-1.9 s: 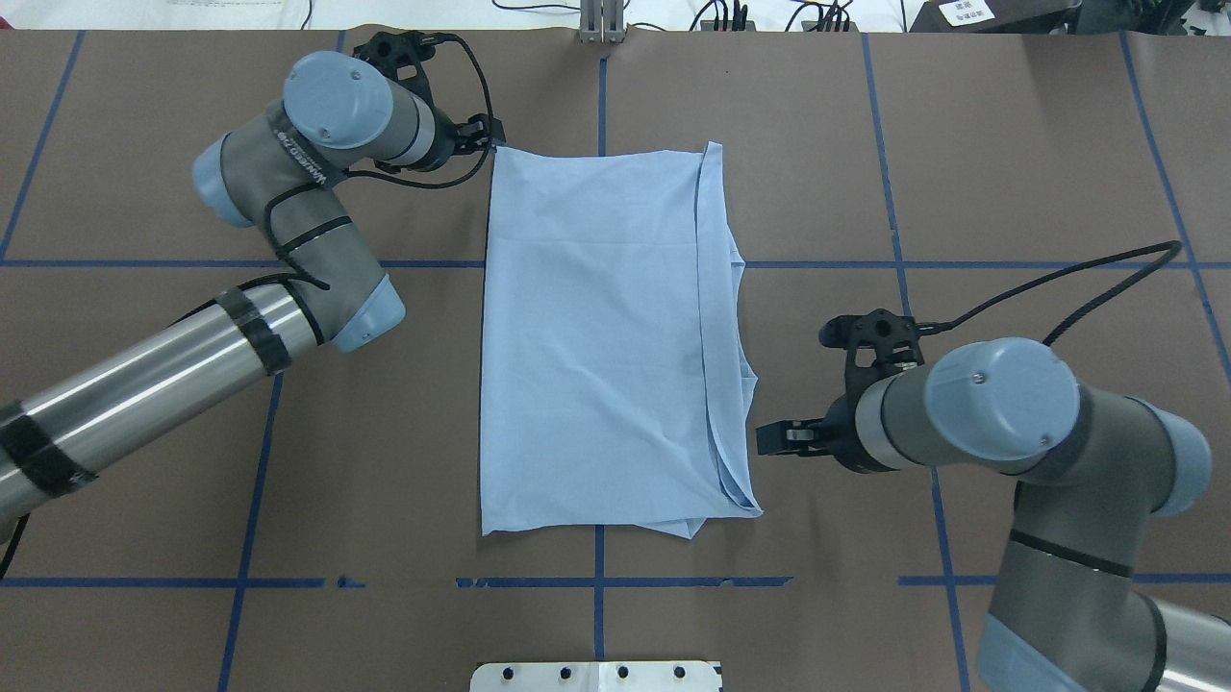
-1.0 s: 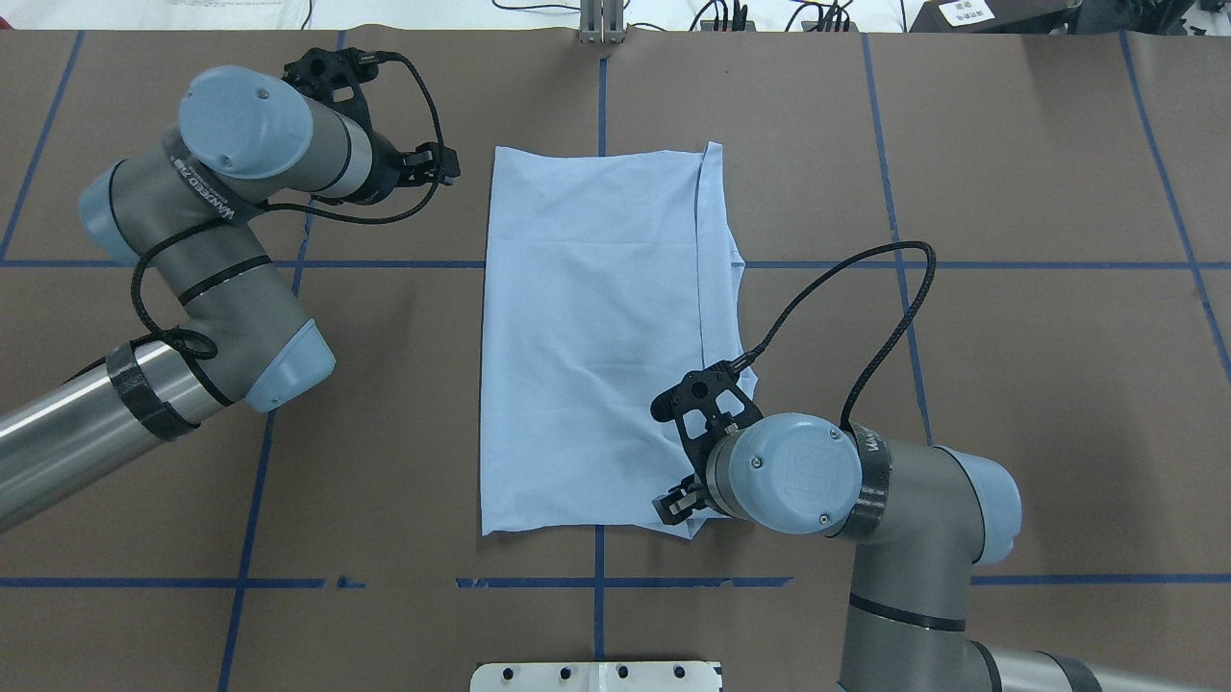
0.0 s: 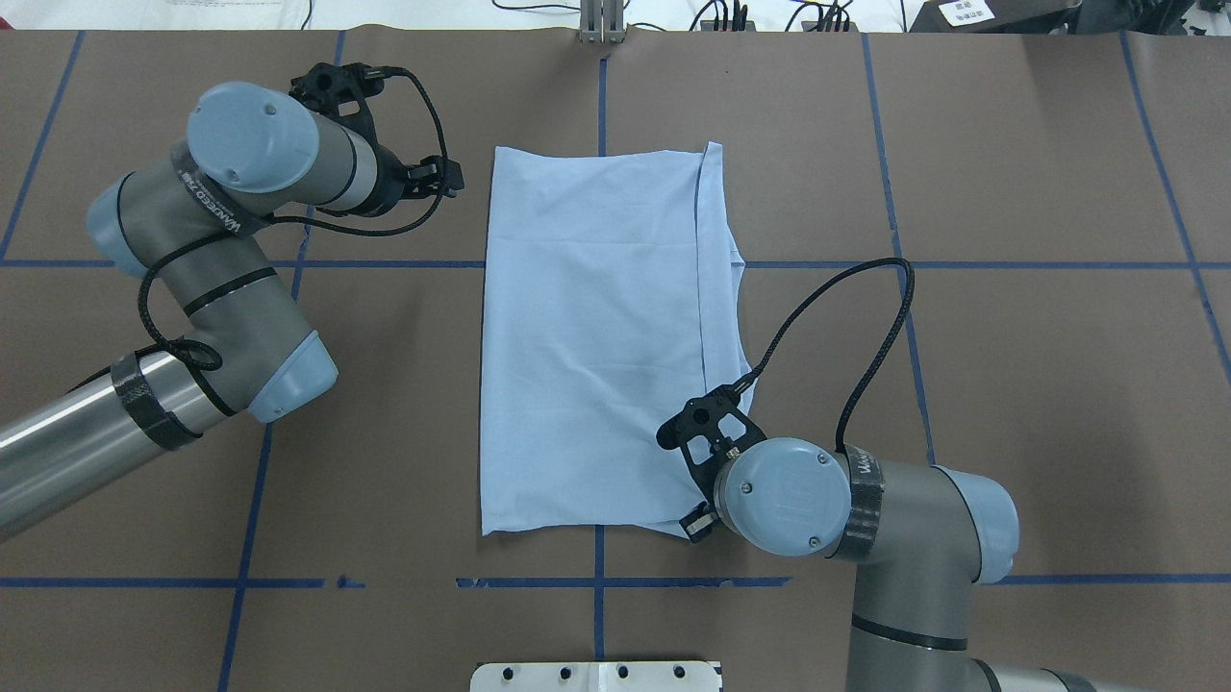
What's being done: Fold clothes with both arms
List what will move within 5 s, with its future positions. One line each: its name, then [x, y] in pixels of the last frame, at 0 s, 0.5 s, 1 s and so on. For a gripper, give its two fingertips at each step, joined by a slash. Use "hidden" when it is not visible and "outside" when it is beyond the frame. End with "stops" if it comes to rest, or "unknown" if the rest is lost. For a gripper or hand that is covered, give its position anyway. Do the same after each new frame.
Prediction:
light blue garment: [612, 342] [612, 342] [612, 342] [612, 342] [620, 348] [655, 373] [662, 380] stops
robot's left gripper: [384, 203]/[451, 189] [386, 203]/[453, 189] [387, 203]/[454, 189] [389, 205]/[457, 190] [389, 206]/[456, 192] [389, 208]/[454, 195] [394, 211]/[458, 198] [418, 283]/[481, 257] [470, 477]/[537, 436] [499, 542]/[563, 501] [508, 558]/[569, 519]
robot's right gripper: [717, 501]/[737, 488] [721, 497]/[738, 485] [727, 495]/[739, 486] [736, 482]/[737, 481] [758, 480]/[759, 480] [823, 529]/[832, 525] [791, 494]/[846, 476] [760, 453]/[835, 433] [746, 445]/[822, 429] stops

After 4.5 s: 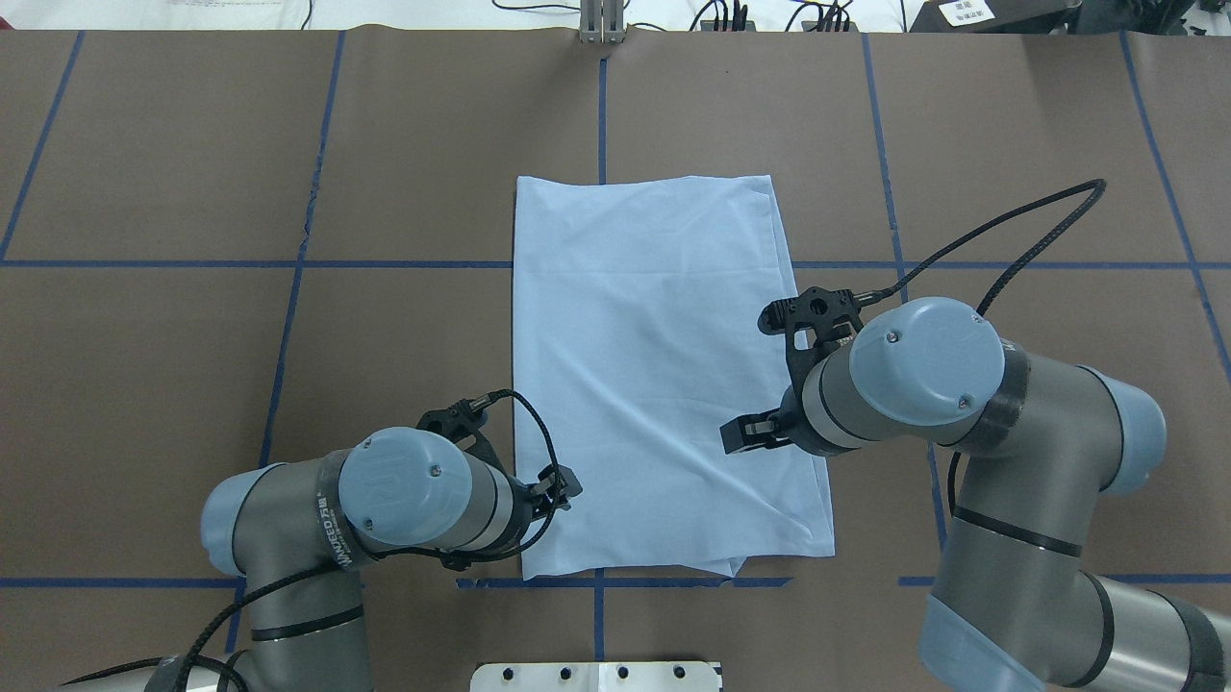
robot's left gripper: [500, 542]/[564, 501] [508, 559]/[569, 520] [516, 569]/[570, 534] [523, 567]/[565, 539] [523, 567]/[565, 540] [539, 558]/[554, 549] [546, 554]/[549, 552] stops
robot's right gripper: [742, 442]/[818, 427] [742, 440]/[819, 426] [743, 438]/[819, 424] [744, 435]/[821, 420] [745, 432]/[822, 418] [746, 431]/[823, 417] [746, 433]/[823, 423] [725, 473]/[803, 494] [708, 529]/[781, 562] stops

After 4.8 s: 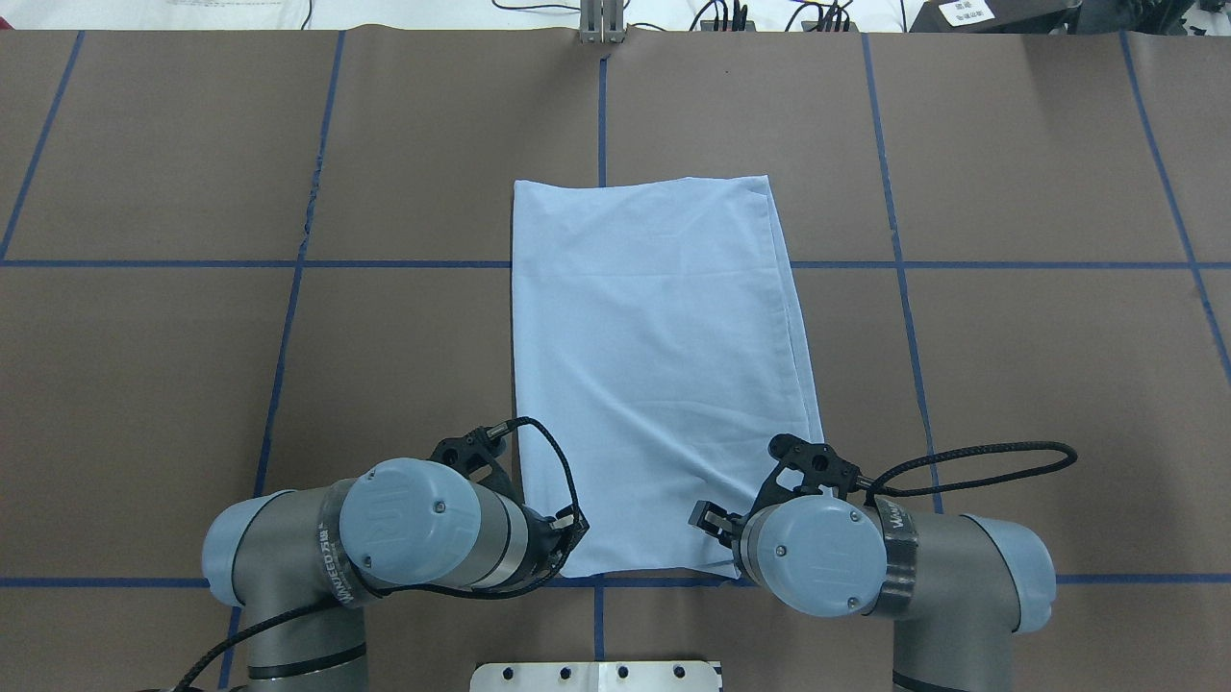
light blue garment: [662, 381] [662, 381] [662, 381] [662, 381] [662, 381] [662, 382] [661, 383] [660, 384] [658, 384] [652, 405] [645, 422]
robot's left gripper: [556, 557]/[558, 555] [555, 557]/[558, 555] [556, 557]/[559, 555] [557, 556]/[560, 555] [558, 556]/[561, 555] [558, 556]/[561, 555] [558, 555]/[561, 554] [559, 553]/[561, 552] [552, 555]/[555, 553] [534, 576]/[537, 575] [530, 595]/[533, 593]
robot's right gripper: [716, 527]/[786, 562] [706, 527]/[775, 561] [698, 525]/[767, 560] [702, 531]/[771, 565] [707, 535]/[776, 569] [711, 539]/[766, 566] [725, 545]/[738, 551] [727, 526]/[729, 527] [720, 526]/[722, 527] [697, 591]/[699, 592] [696, 579]/[698, 580]

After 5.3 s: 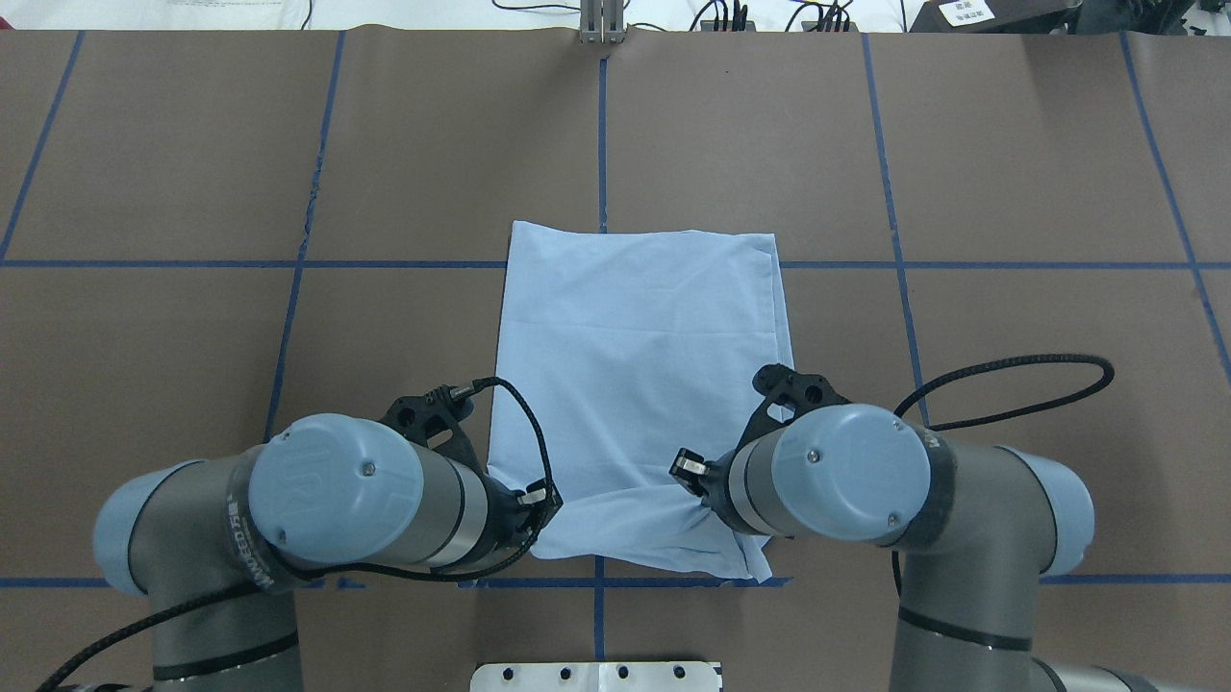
light blue garment: [640, 400] [642, 358] [648, 337] [654, 319] [656, 313] stops
robot's left gripper: [527, 531]/[530, 529] [541, 347]/[543, 345] [488, 220]/[507, 206] [471, 206]/[526, 168] [505, 200]/[557, 161] [544, 207]/[596, 182] [555, 198]/[603, 190] [581, 214]/[609, 212] [589, 215]/[605, 214] [581, 209]/[593, 209] [580, 210]/[589, 209]
robot's right gripper: [707, 496]/[710, 497] [700, 352]/[702, 353] [722, 222]/[731, 226] [704, 178]/[756, 195] [720, 160]/[787, 171] [777, 113]/[847, 123] [792, 105]/[861, 116] [797, 109]/[866, 120] [800, 107]/[869, 119] stops

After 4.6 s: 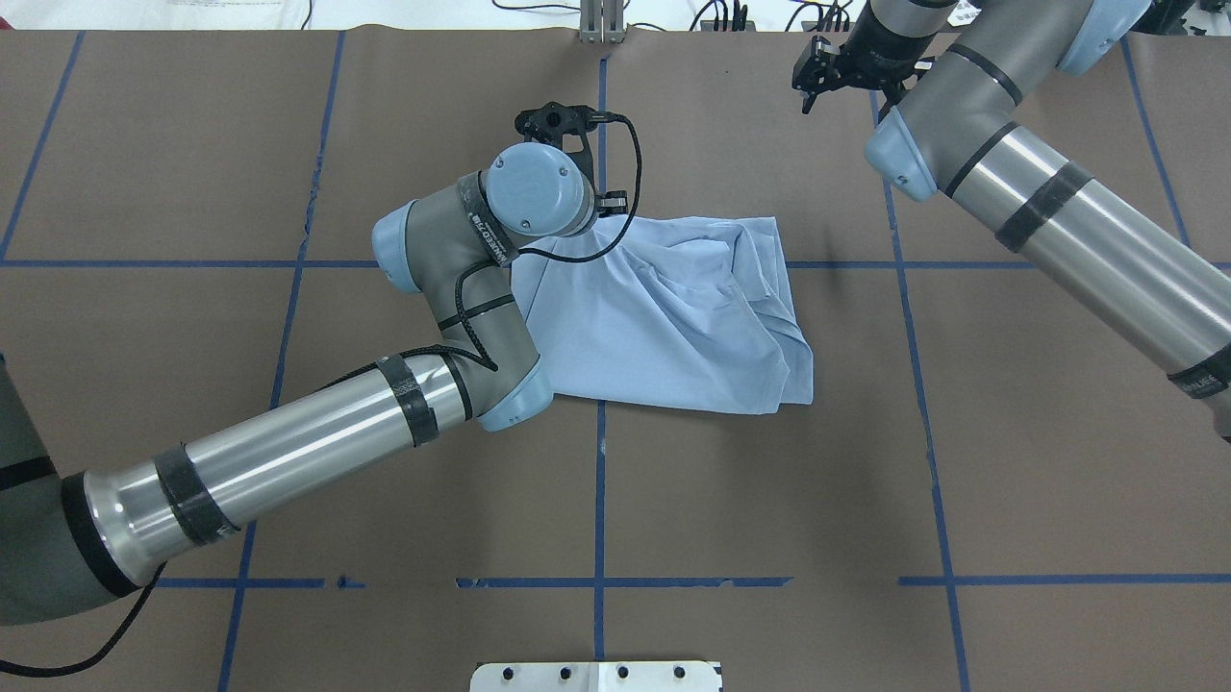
light blue garment: [656, 313] [652, 304] [645, 293] [612, 264] [585, 234] [542, 210] stops
robot's left gripper: [578, 210]/[591, 209] [582, 209]/[588, 209] [551, 187]/[552, 187] [516, 160]/[517, 160] [469, 123]/[470, 123] [421, 119]/[424, 119] [390, 93]/[443, 101] [363, 97]/[430, 103] [346, 107]/[413, 112] [338, 107]/[405, 112] [335, 109]/[402, 114]
robot's right gripper: [807, 110]/[876, 121] [809, 111]/[878, 122] [812, 114]/[881, 125] [815, 117]/[884, 129] [817, 119]/[886, 131] [818, 120]/[887, 131] [800, 132]/[868, 141] [730, 158]/[798, 156] [676, 163]/[740, 152] [641, 181]/[687, 170] [634, 181]/[664, 173]

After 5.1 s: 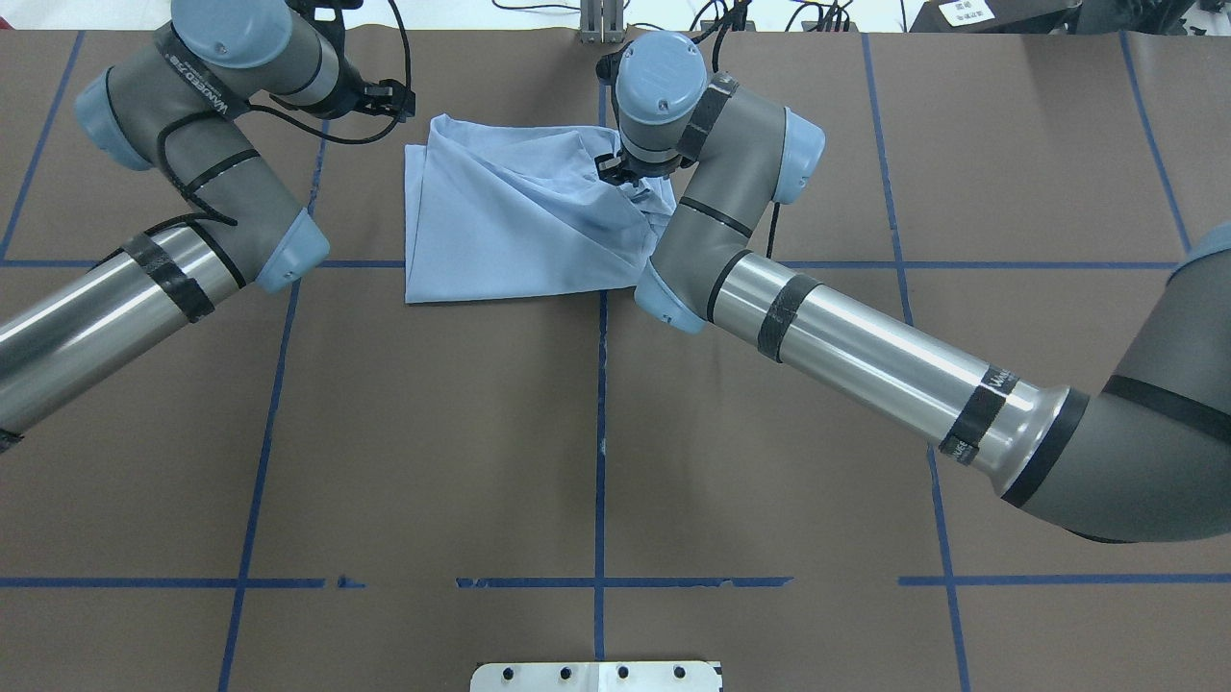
robot's left gripper: [335, 109]/[402, 114] [335, 109]/[403, 114] [337, 110]/[404, 114] [340, 109]/[407, 113] [341, 110]/[408, 113] [341, 108]/[408, 112] [320, 107]/[388, 110] [288, 109]/[357, 114] [284, 113]/[353, 118] stops
robot's right gripper: [634, 181]/[662, 173] [635, 184]/[655, 179] [649, 180]/[649, 180] [676, 144]/[676, 144] [693, 116]/[709, 110] [669, 120]/[725, 98] [727, 111]/[792, 89] [710, 117]/[776, 98] [623, 109]/[687, 98] [583, 122]/[644, 115] [575, 137]/[629, 132]

